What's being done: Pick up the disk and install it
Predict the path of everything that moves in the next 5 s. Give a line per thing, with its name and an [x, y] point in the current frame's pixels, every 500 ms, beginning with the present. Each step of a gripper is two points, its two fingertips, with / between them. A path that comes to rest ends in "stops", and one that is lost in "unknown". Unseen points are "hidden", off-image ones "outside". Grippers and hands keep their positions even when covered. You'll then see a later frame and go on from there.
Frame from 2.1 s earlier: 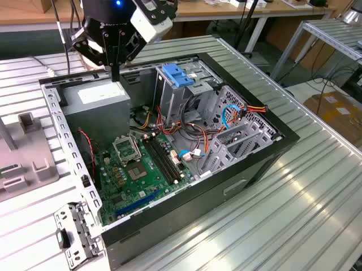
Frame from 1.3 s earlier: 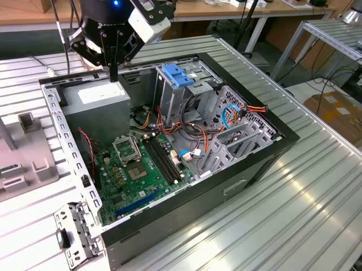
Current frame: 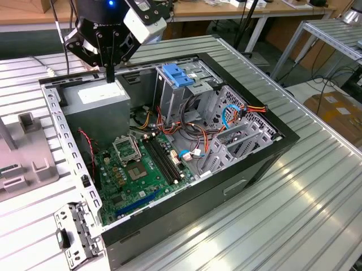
gripper: [110, 81]/[109, 81] [108, 82]/[108, 82] [107, 82]/[107, 82] [106, 82]/[106, 82] [105, 82]/[105, 82] [105, 82]/[104, 82] [104, 83]/[104, 83] [103, 83]/[102, 83] [101, 83]/[101, 83] [99, 84]/[99, 84] [96, 84]/[96, 84]

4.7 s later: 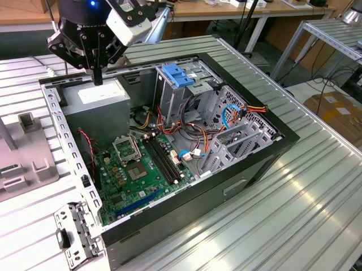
gripper: [98, 84]/[98, 84] [96, 84]/[95, 84] [95, 84]/[94, 85] [93, 85]/[93, 85] [91, 85]/[91, 85] [90, 86]/[89, 86] [88, 86]/[88, 86] [86, 86]/[86, 86] [83, 87]/[83, 87] [81, 87]/[81, 88] [79, 88]/[79, 88]

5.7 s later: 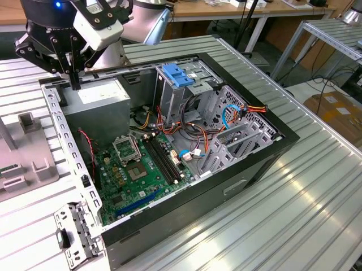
gripper: [76, 89]/[76, 89] [74, 89]/[74, 89] [72, 89]/[72, 89] [70, 90]/[70, 90] [68, 90]/[68, 90] [67, 91]/[66, 91] [65, 91]/[65, 91] [63, 92]/[63, 92] [61, 92]/[60, 92] [59, 92]/[59, 93] [57, 93]/[57, 93]

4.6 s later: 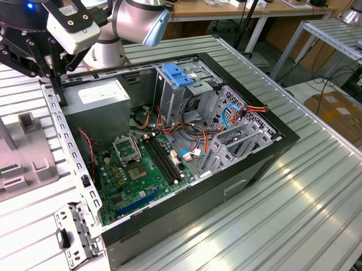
gripper: [59, 93]/[59, 93] [57, 93]/[57, 93] [55, 94]/[55, 94] [53, 94]/[53, 94] [50, 95]/[50, 95] [47, 96]/[46, 96] [44, 96]/[44, 96] [41, 97]/[41, 97] [39, 98]/[38, 98] [36, 99]/[35, 99] [33, 99]/[33, 99]

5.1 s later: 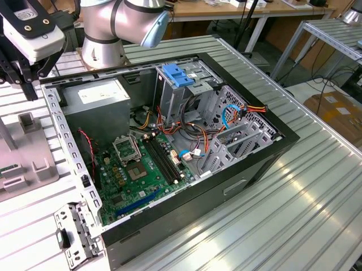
gripper: [33, 99]/[32, 99] [30, 100]/[29, 100] [27, 101]/[27, 101] [24, 102]/[24, 102] [22, 103]/[22, 103] [20, 104]/[20, 104] [19, 104]/[19, 104] [18, 105]/[18, 105] [17, 105]/[17, 105] [16, 106]/[16, 106] [14, 107]/[13, 107]

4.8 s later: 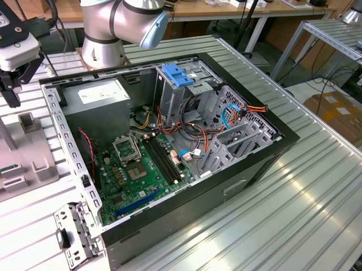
gripper: [15, 106]/[15, 106] [11, 108]/[10, 108] [6, 109]/[6, 109] [2, 110]/[2, 110] outside outside outside outside outside outside outside

